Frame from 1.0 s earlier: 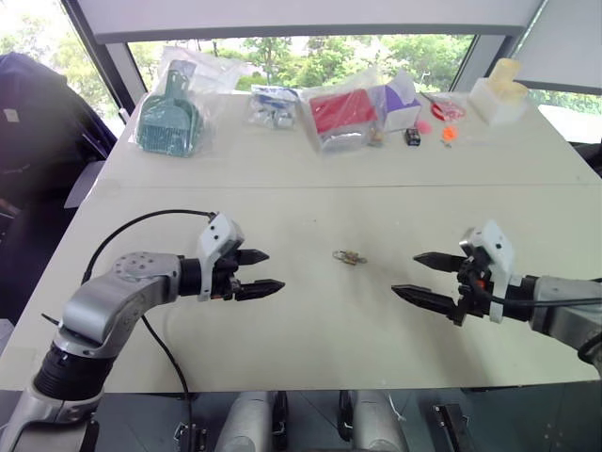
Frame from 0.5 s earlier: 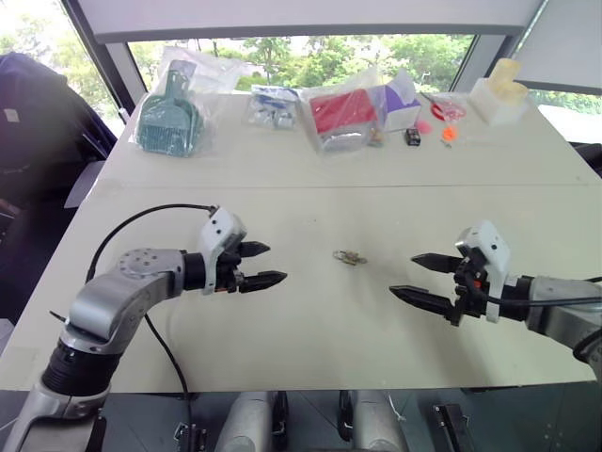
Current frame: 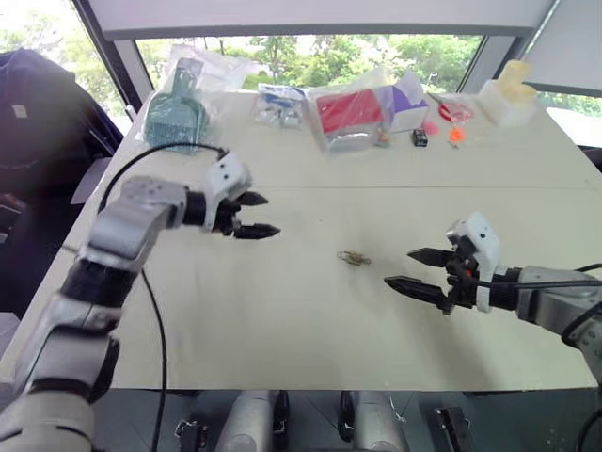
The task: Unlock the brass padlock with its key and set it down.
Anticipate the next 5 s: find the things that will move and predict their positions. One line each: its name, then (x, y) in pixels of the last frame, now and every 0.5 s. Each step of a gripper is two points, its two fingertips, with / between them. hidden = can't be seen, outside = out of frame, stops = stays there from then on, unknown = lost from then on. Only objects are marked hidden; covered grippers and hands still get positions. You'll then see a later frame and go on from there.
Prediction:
brass padlock: (353, 258) (353, 258) (353, 258) (351, 253) (347, 226) (347, 201) (352, 199) (355, 199) (353, 197) (352, 196) (352, 189)
small metal key: (367, 262) (367, 262) (367, 262) (366, 257) (362, 228) (363, 200) (368, 198) (371, 197) (370, 196) (369, 195) (369, 186)
left gripper: (269, 201)/(281, 231) (361, 228)/(357, 261) (359, 253)/(353, 283) (361, 249)/(358, 273) (356, 221)/(354, 241) (357, 195)/(357, 211) (363, 193)/(364, 210) (367, 192)/(368, 209) (365, 190)/(365, 207) (364, 189)/(363, 207) (364, 179)/(363, 196)
right gripper: (406, 254)/(384, 280) (398, 261)/(370, 284) (404, 258)/(373, 278) (401, 249)/(372, 266) (385, 215)/(371, 224) (373, 188)/(370, 191) (370, 190)/(367, 194) (369, 191)/(366, 195) (370, 189)/(368, 192) (369, 190)/(367, 194) (369, 181)/(367, 185)

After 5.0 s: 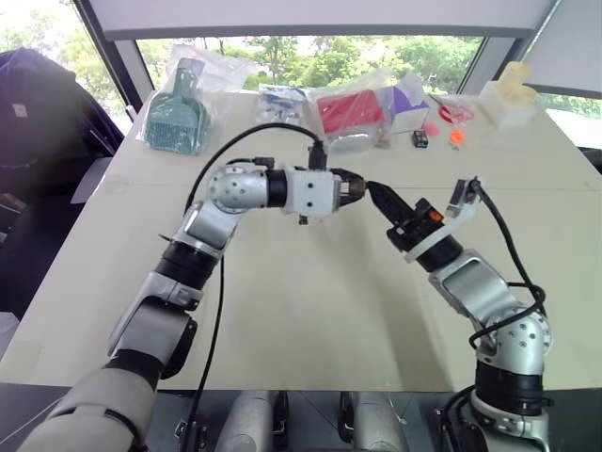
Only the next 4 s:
brass padlock: (352, 189) (358, 176) (359, 182) (363, 194) (362, 197) (361, 201) (362, 197) (357, 202) (351, 206)
small metal key: (369, 186) (374, 172) (377, 179) (384, 191) hidden hidden hidden hidden hidden
left gripper: (364, 179)/(363, 196) (370, 165)/(369, 183) (371, 171)/(370, 190) (376, 182)/(373, 203) (374, 180)/(371, 207) (361, 157)/(361, 212) (348, 151)/(356, 201) (347, 139)/(358, 189) (350, 124)/(361, 176)
right gripper: (369, 181)/(367, 185) (375, 168)/(373, 171) (384, 171)/(380, 174) (371, 188)/(365, 191) (370, 190)/(365, 194) (369, 195)/(365, 199) (370, 190)/(366, 193) (365, 196)/(360, 198) (358, 202)/(354, 205)

